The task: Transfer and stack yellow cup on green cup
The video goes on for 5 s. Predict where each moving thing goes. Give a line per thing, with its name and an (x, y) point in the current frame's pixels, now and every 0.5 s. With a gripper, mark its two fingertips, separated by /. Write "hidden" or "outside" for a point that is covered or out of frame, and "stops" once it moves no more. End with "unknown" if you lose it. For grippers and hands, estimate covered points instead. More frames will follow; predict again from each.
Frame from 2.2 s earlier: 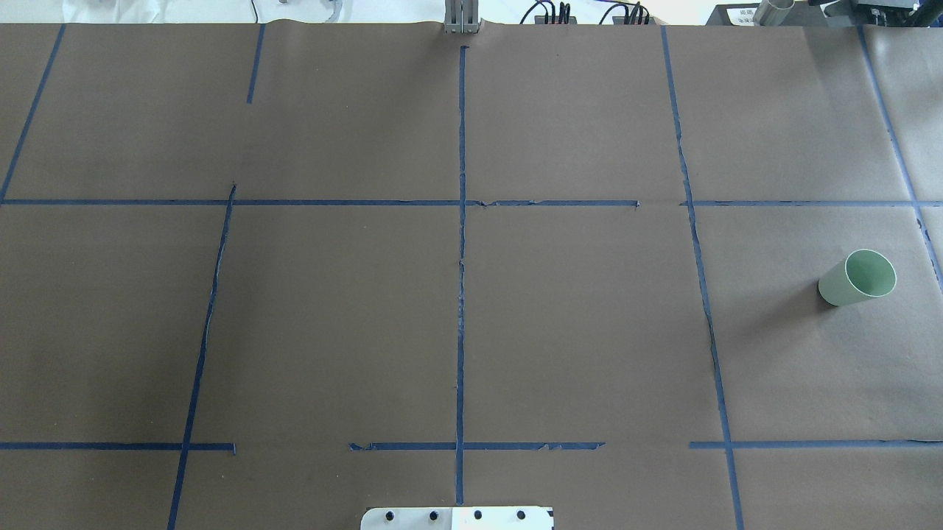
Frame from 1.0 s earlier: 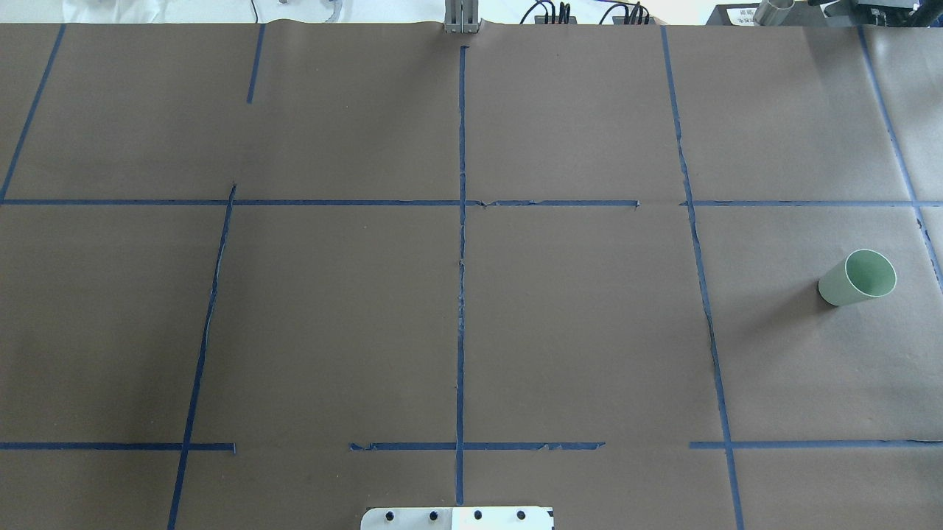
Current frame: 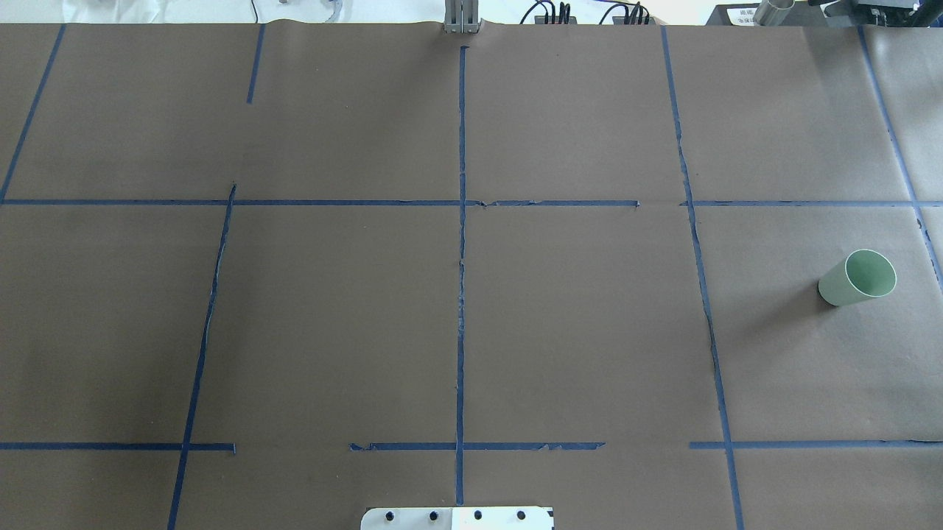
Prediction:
robot's left gripper: outside outside outside/(1, 281) outside/(44, 302) outside/(2, 312) outside outside outside outside outside outside

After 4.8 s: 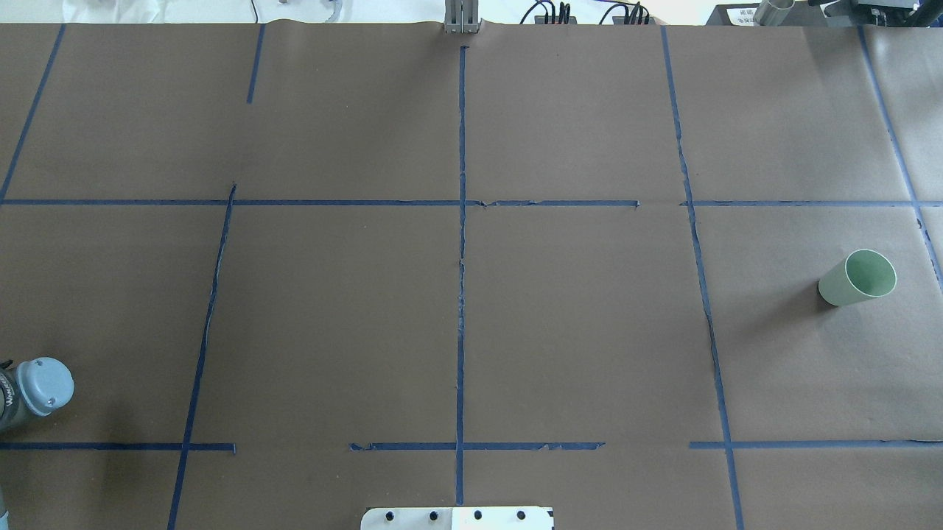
yellow cup: hidden hidden hidden hidden hidden hidden hidden (91, 113) (135, 94) (217, 109) (321, 172)
robot's left gripper: outside outside outside outside outside outside outside (45, 146)/(88, 132) (133, 96)/(179, 93) (239, 120)/(280, 127) (322, 173)/(358, 188)
robot's right gripper: outside outside outside outside outside outside outside outside (913, 235)/outside (817, 205)/(868, 188) (739, 189)/(794, 174)

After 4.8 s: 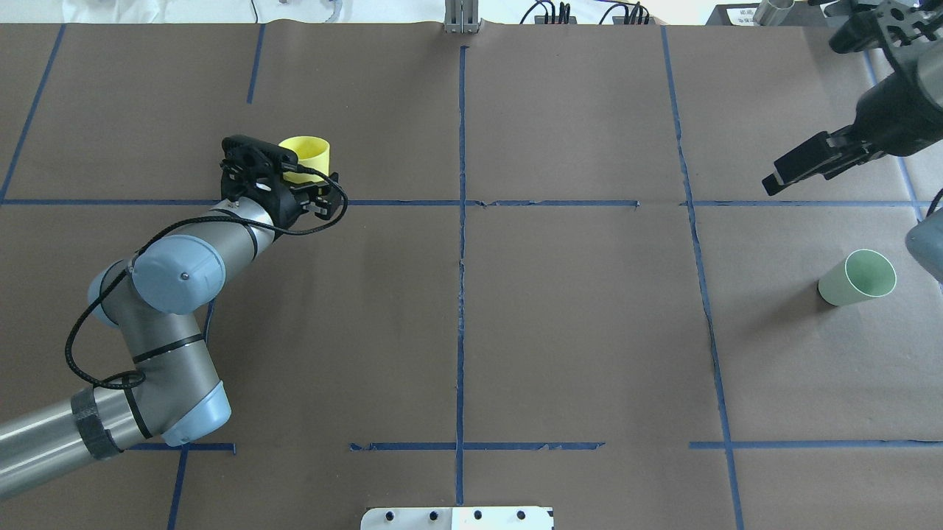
yellow cup: (305, 160) (352, 195) (397, 239) (425, 259) (445, 265) (459, 271) (460, 274) (461, 275) (466, 276) stops
robot's left gripper: (298, 159)/(336, 171) (363, 199)/(397, 219) (404, 240)/(439, 264) (425, 246)/(460, 273) (450, 252)/(485, 282) (456, 255)/(491, 286) (456, 257)/(491, 287) (461, 257)/(497, 287) (466, 258)/(501, 289) stops
robot's right gripper: (769, 190)/(822, 175) (672, 192)/(731, 179) (588, 206)/(651, 203) (520, 217)/(586, 220) (480, 226)/(547, 232) (468, 246)/(535, 253) (467, 258)/(532, 264) (470, 264)/(531, 270) (474, 274)/(519, 279) (480, 280)/(508, 282) (487, 280)/(496, 281)

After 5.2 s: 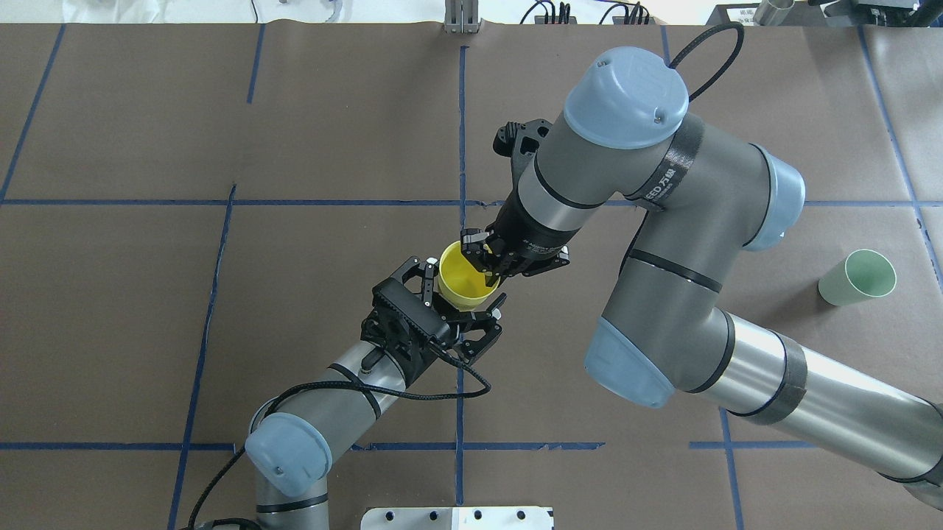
yellow cup: (469, 275) (467, 274) (510, 206) (654, 157) (772, 160) (850, 208) (883, 237) (890, 246) (887, 257) (866, 272) (866, 272)
robot's left gripper: (461, 257)/(505, 294) (454, 253)/(504, 295) (452, 253)/(503, 295) (451, 243)/(503, 283) (439, 225)/(492, 259) (422, 226)/(474, 249) (401, 225)/(452, 243) (399, 224)/(451, 241) (400, 223)/(453, 239) (400, 222)/(452, 237) (372, 212)/(424, 226)
robot's right gripper: (488, 280)/(495, 280) (492, 275)/(494, 275) (541, 211)/(543, 212) (676, 161)/(678, 162) (794, 170)/(796, 170) (879, 215)/(881, 216) (909, 242)/(911, 243) (919, 254)/(922, 254) (922, 259)/(924, 259) (911, 258)/(938, 262) (899, 242)/outside

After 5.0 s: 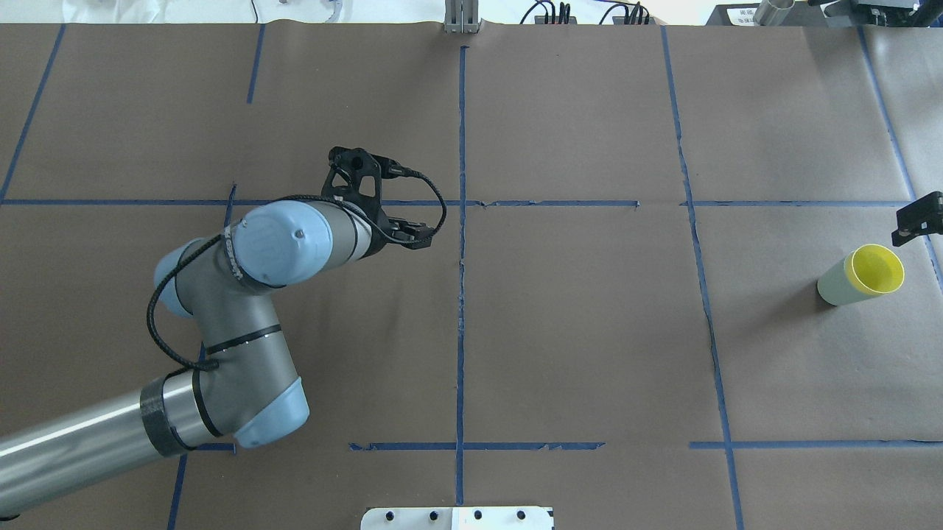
robot's left gripper: (372, 212)/(424, 226) (282, 177)/(336, 186) (132, 128)/(185, 146) outside outside outside outside outside outside outside outside
robot's right gripper: (899, 242)/outside (927, 208)/outside outside outside outside outside outside outside outside outside outside

